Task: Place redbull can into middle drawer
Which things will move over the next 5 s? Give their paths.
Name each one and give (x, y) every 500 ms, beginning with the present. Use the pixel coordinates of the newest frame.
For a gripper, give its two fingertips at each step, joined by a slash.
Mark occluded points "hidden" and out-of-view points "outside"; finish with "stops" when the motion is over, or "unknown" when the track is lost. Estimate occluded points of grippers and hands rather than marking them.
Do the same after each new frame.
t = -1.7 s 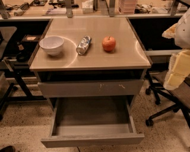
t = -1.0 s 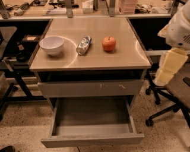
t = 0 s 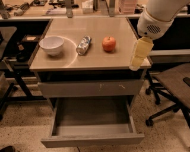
robot gripper: (134, 69)/(141, 31) (122, 64)/(133, 29) (115, 61)/(128, 28) (109, 59)/(124, 28) (104, 57)/(120, 27) (96, 53)/(115, 25) (91, 49)/(111, 23) (84, 49)/(104, 24) (80, 50)/(100, 26) (77, 51)/(98, 27) (74, 50)/(100, 27)

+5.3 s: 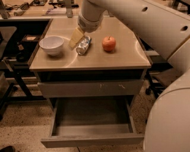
robot gripper: (70, 49)/(100, 28) (68, 47)/(100, 28) (66, 47)/(96, 29) (64, 46)/(94, 29) (63, 45)/(93, 30) (66, 45)/(96, 33) (67, 45)/(96, 35) (65, 47)/(94, 36) (64, 50)/(93, 39) (66, 51)/(91, 41) (72, 51)/(87, 44)

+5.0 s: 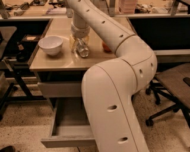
silver Red Bull can: (82, 47) (82, 48) (82, 48) (83, 46) (85, 46) (86, 47) (88, 47) (86, 58) (87, 61) (87, 73) (88, 90)
robot gripper: (72, 51)/(87, 44) (74, 51)/(86, 44) (74, 51)/(85, 45) (75, 49)/(87, 42) (76, 48)/(88, 41) (77, 47)/(90, 41) (78, 47)/(91, 41) (76, 57)/(90, 51) (77, 59)/(91, 54) (77, 70)/(92, 66) (78, 86)/(93, 82)

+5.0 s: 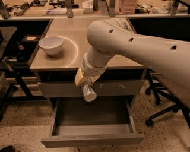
silver Red Bull can: (88, 90) (89, 98) (91, 107) (92, 114) (94, 116) (95, 119) (95, 120) (94, 122) (91, 124) (90, 124) (86, 125)
robot gripper: (78, 86)/(93, 82) (80, 94)/(95, 91) (82, 102)/(96, 101) (85, 108)/(98, 108) (87, 110)/(100, 111) (89, 113)/(101, 114) (90, 114)/(102, 116) (89, 116)/(100, 119) (86, 117)/(97, 120) (85, 117)/(96, 120) (82, 118)/(92, 121)

